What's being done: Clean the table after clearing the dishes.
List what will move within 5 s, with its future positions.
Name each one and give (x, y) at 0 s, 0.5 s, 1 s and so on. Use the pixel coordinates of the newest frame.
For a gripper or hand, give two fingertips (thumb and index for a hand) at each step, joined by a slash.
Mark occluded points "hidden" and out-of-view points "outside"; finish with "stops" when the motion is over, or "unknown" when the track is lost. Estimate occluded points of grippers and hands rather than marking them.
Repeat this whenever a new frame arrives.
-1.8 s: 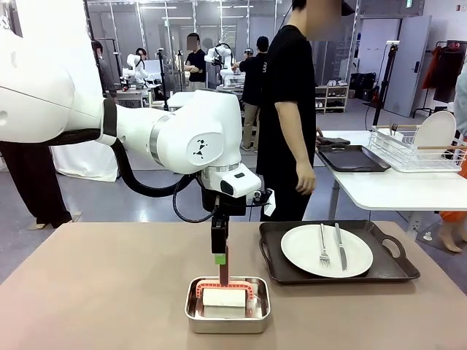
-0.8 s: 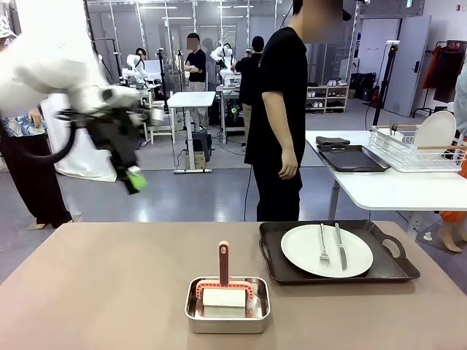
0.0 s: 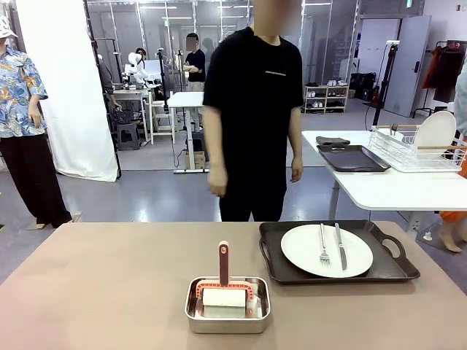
black tray with handles: (335, 251) (335, 251) (335, 251) (335, 251) (327, 247) (295, 229) (308, 200) (334, 169) (350, 151) (351, 154) (351, 155)
white plate: (327, 250) (327, 250) (327, 250) (327, 250) (320, 247) (291, 226) (305, 198) (332, 168) (348, 151) (349, 153) (350, 154)
silver fork: (323, 246) (323, 246) (323, 246) (323, 246) (317, 241) (288, 222) (302, 194) (329, 166) (346, 150) (347, 153) hidden
silver table knife: (341, 247) (341, 247) (341, 247) (341, 247) (334, 243) (301, 221) (310, 193) (331, 164) (344, 148) (345, 151) hidden
hand on the left: (224, 194)/(220, 197) (224, 198)/(220, 202) (225, 202)/(220, 206) (235, 206)/(232, 213) (252, 222)/(248, 231) (229, 217)/(229, 225) (261, 197)/(259, 204) (308, 176)/(303, 181) (339, 163)/(333, 167) (347, 162)/(341, 167) (335, 168)/(328, 173)
hand on the right: (294, 177)/(293, 182) (302, 187)/(303, 192) (310, 197)/(313, 203) (339, 206)/(346, 210) (353, 217)/(365, 218) (310, 200)/(320, 199) (305, 176)/(311, 177) (312, 152)/(315, 155) (316, 137)/(317, 142) outside outside
robot's left gripper: outside/(1, 228) outside stops
robot's right gripper: outside outside outside outside outside outside outside outside outside (410, 183)/(405, 165) (335, 199)/(328, 206)

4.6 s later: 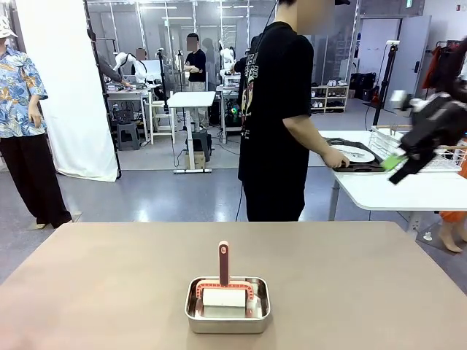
hand on the left: (349, 162)/(342, 167) (331, 169)/(325, 174) (313, 176)/(308, 181) (296, 184)/(290, 188) outside outside outside outside outside (336, 101)/(338, 106) (335, 102)/(337, 107)
robot's right gripper: (391, 183)/(385, 169) (325, 206)/(318, 217) (299, 237)/(296, 262) (302, 233)/(299, 257) (272, 238)/(272, 264) (235, 230)/(238, 256) (222, 238)/(221, 264) (224, 245)/(223, 271) (225, 251)/(224, 274) (225, 260)/(224, 270) (225, 262)/(224, 268)

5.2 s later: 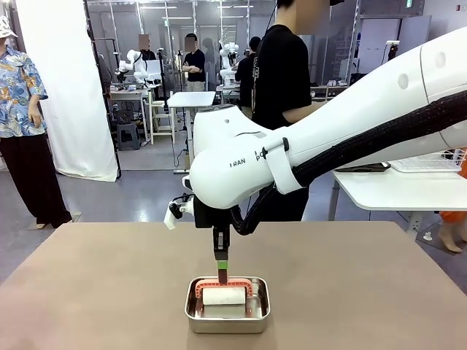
pink lint roller: (223, 283) (227, 252) (236, 230) (253, 221) (270, 212) (298, 214) (293, 225) (293, 231) (293, 236) (293, 245) (291, 253)
silver table knife: hidden hidden (347, 154) (347, 154) (347, 154) (347, 154) hidden hidden (341, 109) (343, 110) (343, 116)
dark gray cloth: hidden hidden hidden hidden (318, 110) hidden hidden hidden (339, 115) (340, 111) (330, 118)
hand on the left: (334, 103)/(336, 108) (355, 104)/(355, 111) (366, 109)/(365, 117) (363, 120)/(360, 127) (360, 131)/(356, 138) (344, 149)/(340, 155) (344, 129)/(342, 135) (340, 120)/(340, 127) (337, 115)/(335, 123) (340, 112)/(340, 120) (357, 110)/(355, 119)
hand on the right: outside outside outside outside (316, 109)/(321, 113) outside outside outside (339, 105)/(342, 110) (337, 104)/(342, 108) (332, 108)/(335, 114)
robot's right gripper: (223, 263)/(223, 266) (221, 241)/(220, 248) (238, 204)/(235, 209) (237, 204)/(235, 209) (267, 191)/(262, 194) (310, 196)/(303, 195) (310, 212)/(303, 209) (309, 221)/(303, 217) (309, 221)/(303, 217) (311, 235)/(305, 230) (309, 244)/(303, 239)

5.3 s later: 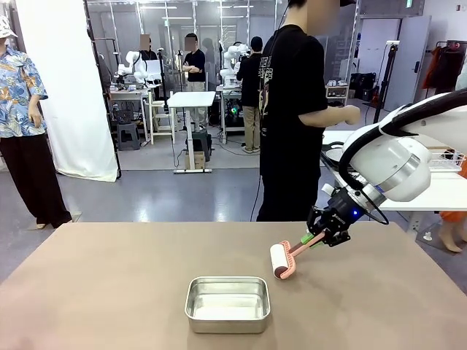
pink lint roller: (290, 255) (303, 255) (327, 254) (348, 253) (374, 252) (402, 250) (404, 240) (404, 223) (407, 214) stops
white plate: (350, 156) (350, 156) (350, 156) (350, 156) (350, 156) (350, 156) (351, 154) (348, 146) (347, 135) (350, 133) (353, 130)
silver table knife: (347, 117) (364, 118) (387, 116) (392, 126) (394, 130) stops
dark gray cloth: (326, 120) hidden hidden hidden hidden (333, 120) (335, 134) (344, 139) (351, 137) (346, 129) (352, 132)
hand on the left: (358, 111)/(358, 120) (373, 107)/(371, 116) (397, 99)/(393, 108) (399, 109)/(395, 116) (369, 118)/(365, 125) (332, 125)/(327, 132) (340, 134)/(336, 140) (349, 140)/(351, 141) (350, 140)/(357, 138) (347, 130)/(355, 127) (351, 135)/(359, 133)
hand on the right: (328, 109)/(331, 116) outside outside outside outside (323, 117)/(327, 123) (322, 131)/(325, 138) (320, 135)/(323, 140) (322, 129)/(324, 134) (324, 128)/(328, 134) (329, 121)/(334, 130)
robot's right gripper: (310, 247)/(304, 243) (320, 247)/(315, 242) (346, 245)/(340, 240) (366, 244)/(361, 240) (388, 242)/(382, 238) (415, 235)/(414, 235) (420, 230)/(413, 228) (421, 201)/(413, 199) stops

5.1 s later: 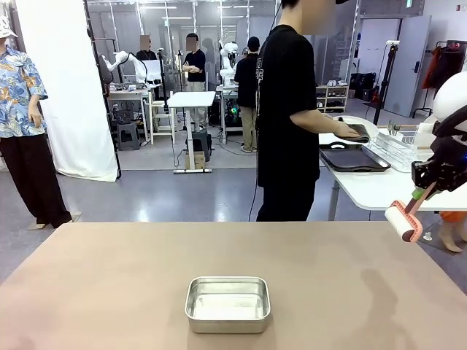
pink lint roller: (408, 216) (401, 209) (356, 214) (301, 238) (245, 262) (236, 263) (236, 265) (230, 278) (230, 281) (231, 287) (231, 287)
dark gray cloth: (354, 133) (344, 119) (358, 131) hidden hidden hidden hidden hidden hidden hidden hidden
hand on the left: (352, 136)/(360, 136) (345, 122)/(353, 118) (361, 136)/(369, 135) outside outside outside outside outside outside outside outside
hand on the right: (330, 120)/(335, 129) (330, 120)/(336, 128) (331, 110)/(337, 116) outside outside outside outside outside outside outside outside
robot's right gripper: (423, 198)/(415, 197) (416, 193)/(408, 193) (371, 191)/(365, 193) (306, 207)/(303, 211) (249, 237)/(248, 244) (238, 238)/(238, 245) (239, 240)/(239, 247) (231, 255)/(231, 262) (231, 258)/(230, 265) (233, 263)/(232, 269) (231, 267)/(230, 273)

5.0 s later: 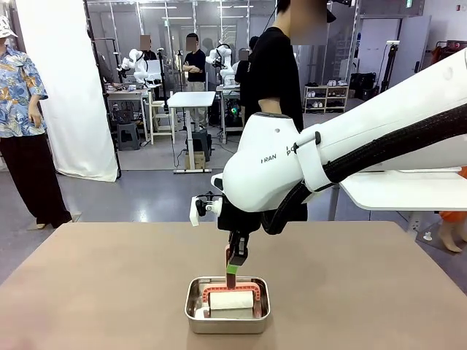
hand on the left: outside outside outside (162, 199)/(161, 206) (185, 200)/(182, 205) (196, 209)/(193, 214) (183, 213)/(180, 219) stops
hand on the right: outside outside outside outside outside (276, 206)/(278, 213) (269, 210)/(271, 217) (260, 213)/(263, 220) stops
robot's right gripper: (231, 267)/(230, 273) (231, 267)/(230, 273) (232, 263)/(232, 279) (235, 259)/(234, 284) (232, 246)/(230, 273) (233, 246)/(231, 273) (232, 246)/(231, 272) (232, 245)/(230, 272) (235, 202)/(226, 206) (302, 172)/(294, 147) (380, 187)/(384, 154)

